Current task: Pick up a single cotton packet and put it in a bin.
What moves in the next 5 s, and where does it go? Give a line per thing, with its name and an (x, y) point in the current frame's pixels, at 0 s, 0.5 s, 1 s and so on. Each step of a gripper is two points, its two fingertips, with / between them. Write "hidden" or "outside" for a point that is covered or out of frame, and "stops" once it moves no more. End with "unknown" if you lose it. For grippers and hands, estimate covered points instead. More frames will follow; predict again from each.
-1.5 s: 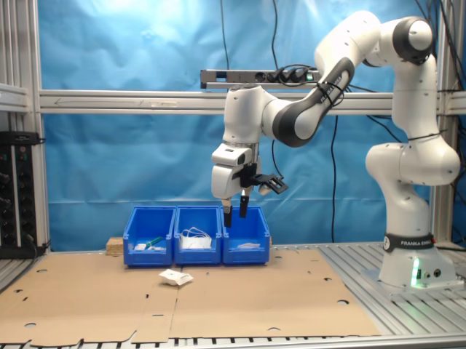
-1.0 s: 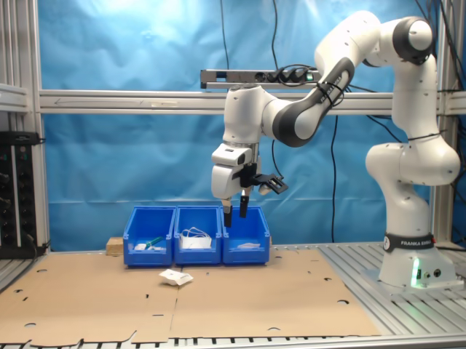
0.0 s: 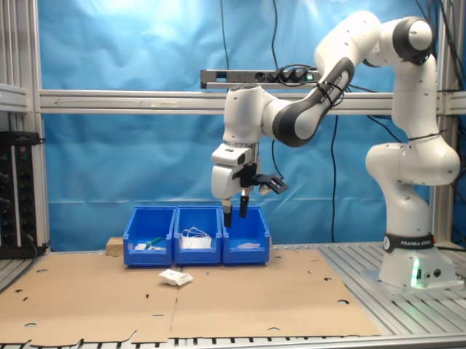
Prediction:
gripper: (227, 227)/(242, 218) (227, 227)/(242, 218) (227, 226)/(241, 217) (218, 219)/(235, 211) (204, 219)/(222, 212) (194, 244)/(213, 234) (181, 247)/(201, 238) (174, 252)/(195, 245) (166, 259)/(188, 253) (167, 269)/(190, 262) (164, 278)/(185, 270)

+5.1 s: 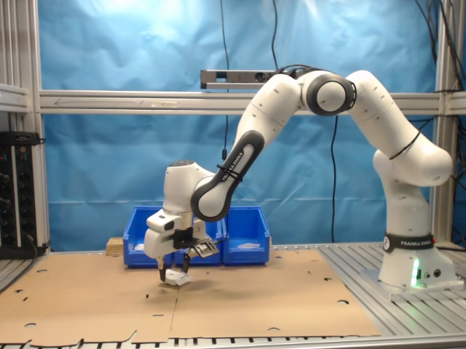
white cotton packet: (175, 277) (177, 277) (178, 276) (178, 276) (178, 276) (178, 276) (178, 276) (177, 276) (175, 275) (175, 274) (176, 267)
gripper: (164, 279)/(185, 271) (166, 281)/(187, 273) (166, 280)/(186, 272) (166, 280)/(186, 272) (166, 282)/(186, 274) (166, 283)/(186, 274) (166, 283)/(186, 274) (166, 283)/(186, 274) (170, 281)/(182, 276) (174, 279)/(177, 277) (174, 276)/(177, 275)

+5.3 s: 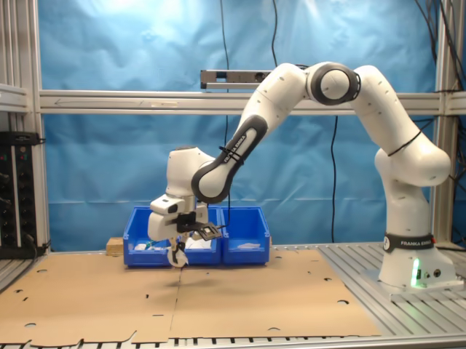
white cotton packet: (178, 258) (193, 227) (210, 211) (225, 200) (234, 196) (240, 196) (243, 198) (243, 198) (242, 212) (240, 235) (239, 245)
gripper: (176, 264)/(179, 263) (191, 233)/(194, 232) (209, 214)/(211, 213) (225, 205)/(227, 204) (233, 201)/(236, 200) (239, 199)/(241, 198) (243, 203)/(245, 202) (244, 204)/(246, 203) (242, 202)/(244, 201) (241, 201)/(243, 200) (236, 205)/(248, 196)

